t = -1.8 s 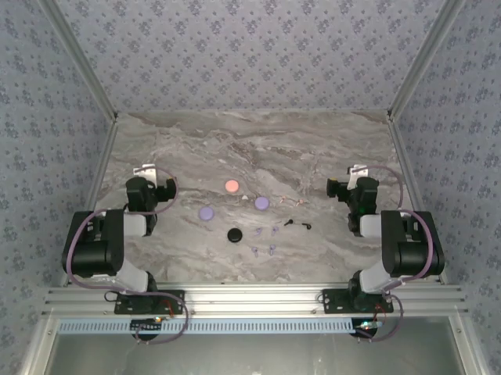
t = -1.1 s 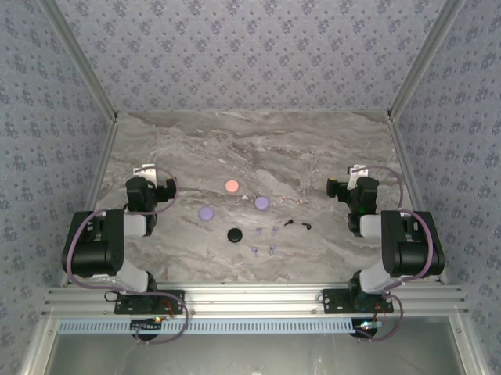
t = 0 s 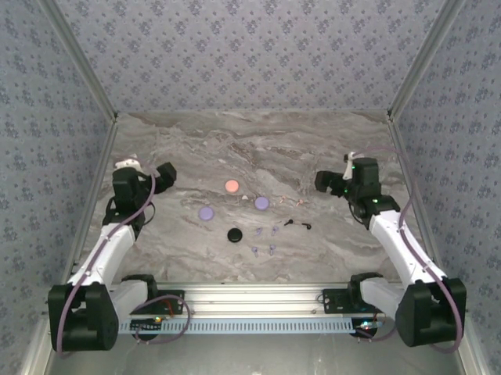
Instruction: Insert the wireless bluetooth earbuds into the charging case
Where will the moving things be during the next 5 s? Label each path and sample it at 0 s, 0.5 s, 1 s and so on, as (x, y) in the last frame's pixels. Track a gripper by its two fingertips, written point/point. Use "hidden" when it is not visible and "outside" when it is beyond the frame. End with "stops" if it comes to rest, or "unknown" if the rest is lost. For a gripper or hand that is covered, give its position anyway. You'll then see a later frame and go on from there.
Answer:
robot's left gripper: (146, 177)/(169, 166) (179, 190)/(198, 179) (175, 191)/(194, 180) (173, 193)/(193, 182) (173, 194)/(193, 183) (188, 182)/(205, 176) (219, 178)/(227, 181) (244, 184)/(250, 187) (251, 188)/(255, 189) stops
robot's right gripper: (321, 176)/(347, 181) (264, 204)/(290, 204) (252, 205)/(271, 204) (254, 205)/(271, 204) (256, 204)/(268, 203) (257, 195)/(269, 188) (254, 193)/(261, 179) stops

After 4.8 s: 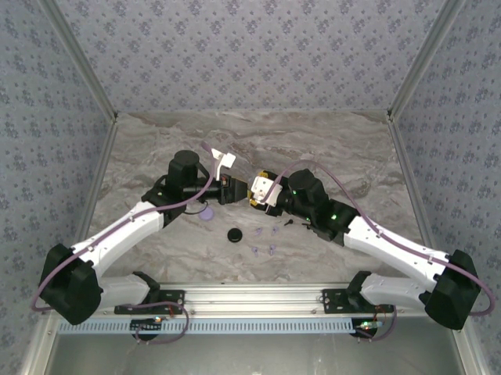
purple charging case: hidden hidden hidden hidden (249, 184) (247, 182) (246, 183) (243, 186) (240, 191) (233, 197) (228, 198)
robot's left gripper: (251, 187)/(254, 189) (251, 188)/(255, 190) (253, 189)/(255, 190) (253, 189)/(255, 190) (245, 188)/(247, 189) (244, 185)/(245, 188) (244, 187)/(245, 189) (243, 189)/(244, 191) (238, 196)/(240, 199) (229, 202)/(231, 205) (226, 204)/(228, 207)
robot's right gripper: (251, 194)/(258, 178) (252, 193)/(259, 177) (253, 193)/(259, 177) (251, 201)/(261, 176) (267, 195)/(283, 168) (254, 190)/(268, 166) (249, 180)/(262, 158) (247, 173)/(262, 152) (265, 167)/(284, 151) (278, 211)/(294, 211) (272, 230)/(283, 230)

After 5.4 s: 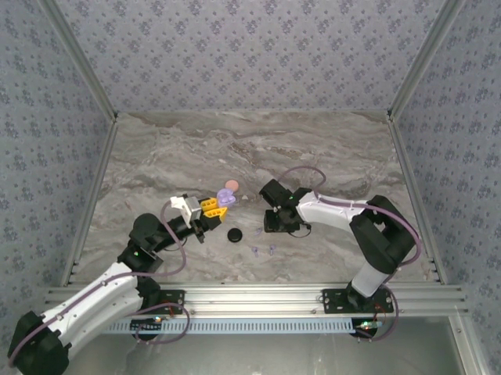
purple charging case: (225, 198) (226, 198) (226, 198) (237, 198) (243, 195) stops
robot's left gripper: (224, 204)/(226, 207) (224, 204)/(226, 207) (224, 204)/(226, 207) (235, 204)/(236, 207) (240, 201)/(242, 204) stops
robot's right gripper: (270, 228)/(281, 228) (272, 228)/(280, 228) (272, 222)/(277, 222) (273, 183)/(279, 183) (256, 186)/(261, 184) (249, 186)/(255, 184) (247, 188)/(252, 186) (247, 189)/(252, 187) (248, 190)/(254, 189) (249, 191)/(255, 190) (253, 191)/(259, 190)

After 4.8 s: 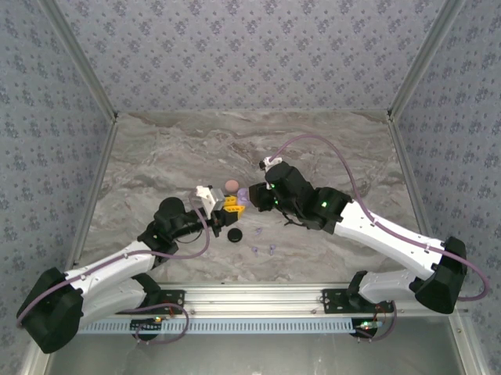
purple charging case: (245, 197) (246, 197) (247, 198) (247, 198) (247, 198) (247, 195) (245, 189) (243, 184) (231, 187) (218, 191) (217, 192)
purple earbud: hidden hidden hidden hidden hidden hidden hidden (247, 185) (234, 189) (222, 192) (221, 193)
robot's left gripper: (242, 203)/(244, 206) (243, 203)/(245, 206) (244, 204)/(245, 207) (244, 205)/(246, 207) (244, 203)/(245, 206) (244, 203)/(245, 206) (244, 199)/(246, 202) (241, 189)/(242, 192) (236, 185)/(238, 189) (217, 197)/(220, 200) (215, 198)/(217, 201)
robot's right gripper: (252, 190)/(258, 189) (253, 191)/(259, 190) (251, 192)/(257, 191) (250, 193)/(256, 192) (250, 192)/(256, 191) (248, 193)/(256, 192) (258, 180)/(272, 179) (268, 186)/(280, 184) (265, 203)/(278, 202) (257, 229)/(268, 229) (255, 226)/(261, 227)

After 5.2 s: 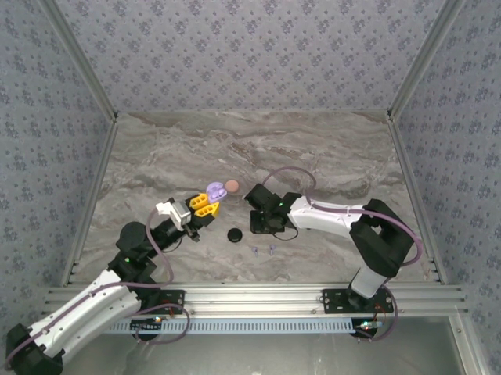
purple charging case: (216, 192) (217, 192) (218, 192) (218, 192) (218, 192) (218, 192) (226, 193) (243, 193) (251, 194) stops
purple earbud: (220, 193) (221, 193) (222, 193) (222, 193) (222, 193) (222, 192) (230, 193) (246, 195) hidden hidden hidden
robot's left gripper: (216, 198)/(218, 201) (217, 198)/(219, 201) (218, 198)/(220, 201) (218, 198)/(220, 201) (217, 197)/(220, 201) (217, 197)/(220, 201) (223, 201)/(226, 204) (241, 200)/(243, 203) (249, 200)/(250, 203) stops
robot's right gripper: (256, 227)/(262, 227) (256, 228)/(261, 228) (252, 226)/(257, 225) (254, 225)/(261, 224) (254, 228)/(262, 228) (256, 229)/(260, 229) (263, 207)/(268, 206) (270, 185)/(274, 182) (258, 189)/(261, 185) (253, 190)/(257, 186) (250, 192)/(253, 188)

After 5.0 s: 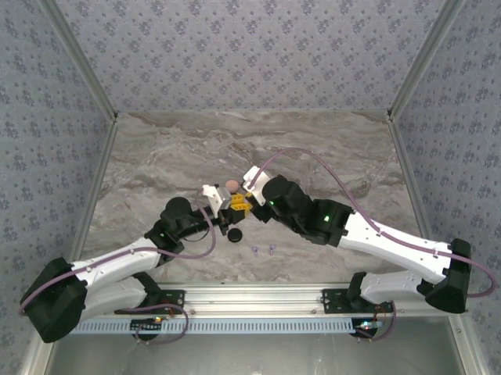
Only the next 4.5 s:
purple charging case: (251, 195) (251, 195) (251, 194) (252, 192) (250, 191) (217, 180) (207, 183) stops
purple earbud: hidden hidden hidden (256, 194) (254, 192) (221, 181) (211, 183) stops
purple earbud: hidden hidden hidden (268, 222) (254, 234) (254, 234) hidden hidden hidden hidden
robot's left gripper: (249, 200)/(250, 203) (249, 201)/(251, 204) (250, 199)/(251, 202) (249, 197)/(251, 200) (248, 197)/(250, 200) (216, 187)/(219, 189) (202, 190)/(205, 192) stops
robot's right gripper: (250, 192)/(253, 188) (249, 193)/(253, 188) (243, 191)/(253, 181) (258, 176)/(274, 166) (267, 181)/(283, 175) (265, 219)/(281, 216) (251, 233)/(267, 229) (252, 234)/(265, 230) (261, 231)/(271, 227) (261, 225)/(271, 222)

